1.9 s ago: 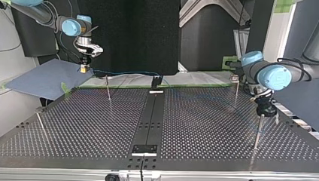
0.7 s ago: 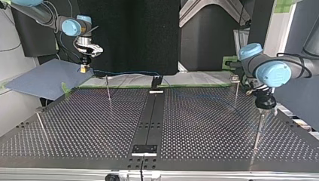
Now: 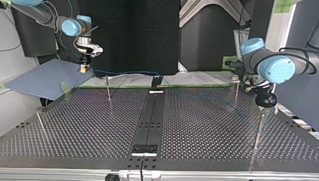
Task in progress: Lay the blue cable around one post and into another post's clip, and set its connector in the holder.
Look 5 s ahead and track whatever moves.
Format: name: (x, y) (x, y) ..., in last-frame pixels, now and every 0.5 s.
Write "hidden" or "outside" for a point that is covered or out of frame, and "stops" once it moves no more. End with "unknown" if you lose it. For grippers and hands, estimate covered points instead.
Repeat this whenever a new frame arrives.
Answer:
robot's left gripper: (269, 111) (275, 102) (286, 106) (300, 117) (306, 126) (292, 115) (277, 99) (273, 90) (277, 83) stops

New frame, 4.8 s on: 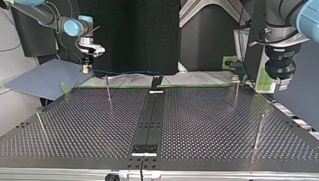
robot's left gripper: (278, 82) (269, 87) (245, 82) (217, 76) (200, 82) (186, 78) (174, 61) (166, 42) (160, 36) (156, 43) (145, 50)
robot's right gripper: (88, 70) (88, 70) (88, 70) (89, 68) stops

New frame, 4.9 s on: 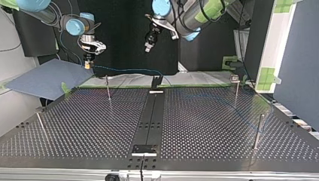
robot's left gripper: (147, 48) (144, 51) (138, 57) (132, 58) (136, 61) (139, 65) (143, 71) (144, 72) (143, 72) (142, 70) (135, 67)

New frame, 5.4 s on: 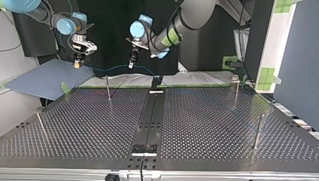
robot's left gripper: (130, 67) (129, 65) (124, 68) (122, 68) (121, 67) (121, 71) (124, 74) stops
robot's right gripper: (79, 65) (75, 65) (71, 68) (74, 68) (69, 68) (69, 68) stops

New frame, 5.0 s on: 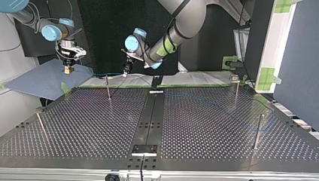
robot's left gripper: (124, 76) (125, 75) (126, 78) (125, 79) (126, 80) (125, 81) stops
robot's right gripper: (69, 70) (70, 70) (70, 71) (70, 71) (70, 72) (70, 73) (70, 75) (69, 77) stops

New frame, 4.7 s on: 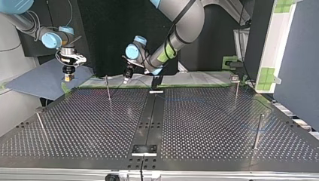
robot's left gripper: (125, 81) (123, 80) (124, 72) (117, 68) (116, 65) (118, 65) (118, 65) (119, 67) (121, 71) (122, 73) (126, 74)

